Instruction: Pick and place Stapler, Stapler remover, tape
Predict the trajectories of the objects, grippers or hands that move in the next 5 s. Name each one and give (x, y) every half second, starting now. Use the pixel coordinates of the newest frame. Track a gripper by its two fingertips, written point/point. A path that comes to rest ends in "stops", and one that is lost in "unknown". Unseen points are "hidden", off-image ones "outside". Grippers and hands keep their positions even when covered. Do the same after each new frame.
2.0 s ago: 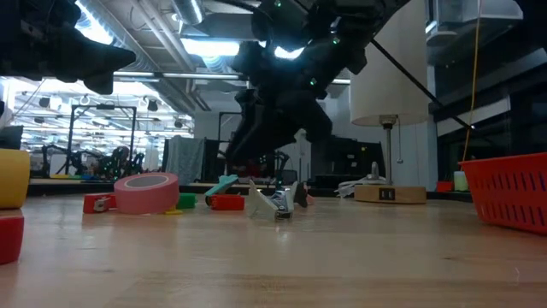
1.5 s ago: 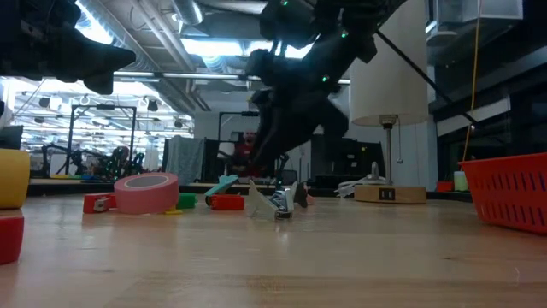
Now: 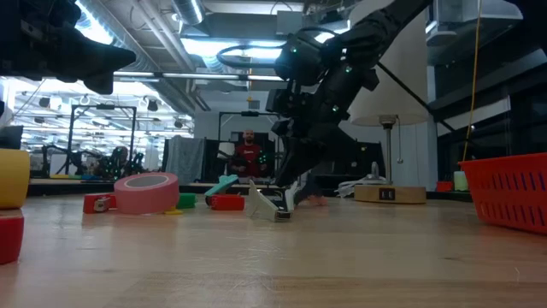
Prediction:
black stapler: (305, 192) (305, 197) (305, 197) (305, 197) (305, 197) (306, 197) (304, 170) (360, 115) hidden hidden hidden
robot's right gripper: (277, 186)/(277, 186) (280, 167)/(277, 166) (320, 176)/(314, 173) (320, 185)/(314, 182) (315, 194)/(311, 192) (314, 192)/(313, 192) (314, 157)/(314, 157) (375, 94)/(375, 94) outside outside outside

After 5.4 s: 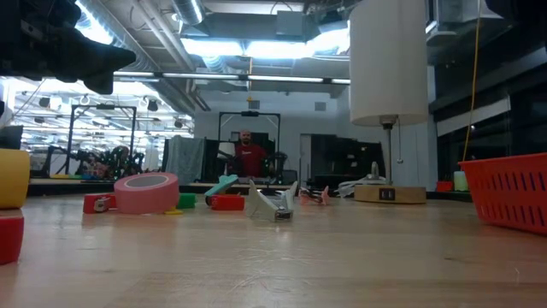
robot's right gripper: outside outside outside outside (342, 100)/(344, 113) (331, 139)/(322, 140) (327, 162)/(316, 157) (332, 182)/(321, 176) (331, 195)/(320, 189) (328, 193)/(326, 192) (323, 197)/(322, 196)

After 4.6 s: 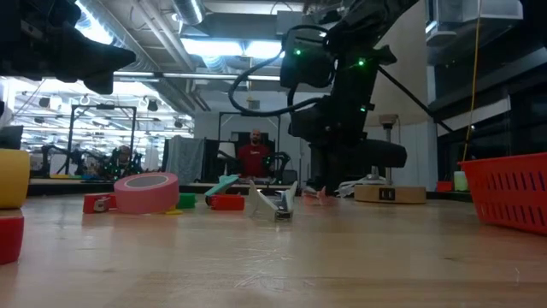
pink staple remover: (317, 198) (315, 198) (312, 188) (337, 137) (376, 80) hidden hidden hidden hidden hidden hidden
robot's right gripper: (328, 195)/(327, 194) (322, 196)/(322, 196) (310, 187)/(310, 187) (337, 149)/(337, 149) (407, 28)/(407, 28) outside outside outside outside (355, 23)/(351, 53) (272, 28)/(268, 40)

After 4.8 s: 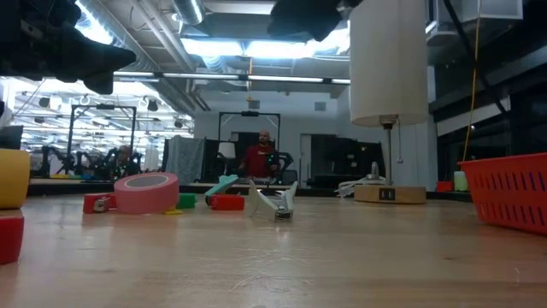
white staple remover: (273, 204) (273, 204) (273, 204) (273, 204) (273, 204) (273, 204) (273, 204) (285, 204) (298, 197) (302, 171) hidden
robot's right gripper: (276, 20)/(271, 34) (262, 42)/(260, 52) (245, 60)/(249, 69) (232, 89)/(242, 97) (196, 112)/(211, 117) (229, 170)/(248, 175) (252, 184)/(270, 187) (255, 208)/(272, 208) (270, 211)/(275, 211) (270, 158)/(273, 160) (345, 62)/(344, 71)

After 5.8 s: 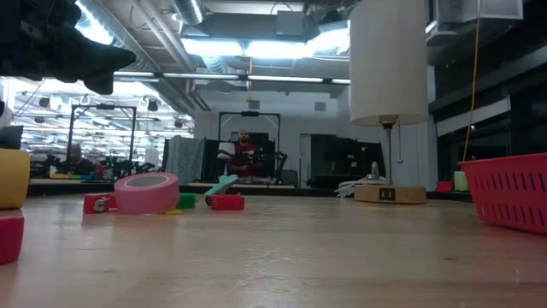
robot's right gripper: outside outside outside outside (372, 44)/(370, 87) (293, 84)/(302, 97) (257, 106)/(265, 112) (250, 143)/(255, 140) (236, 153)/(240, 147) (214, 128)/(219, 125) (214, 129)/(219, 125)

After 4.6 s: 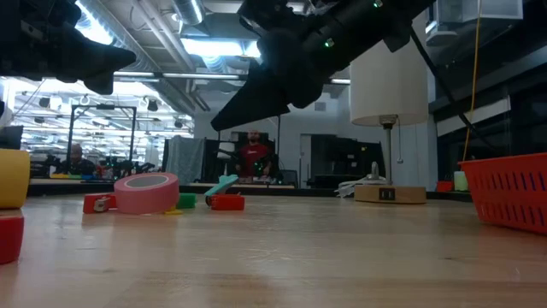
teal stapler: (221, 190) (221, 190) (221, 190) (220, 190) (218, 190) (216, 190) (211, 189) (206, 187) (197, 163) (208, 124) (231, 98)
robot's right gripper: (214, 128)/(219, 125) (215, 130)/(220, 126) (222, 150)/(224, 141) (238, 188)/(226, 167) (234, 192)/(225, 178) (232, 189)/(225, 178) (221, 191)/(215, 180) (221, 183)/(220, 182) (205, 149)/(205, 149) (204, 91)/(204, 91) (275, 73)/(275, 73)

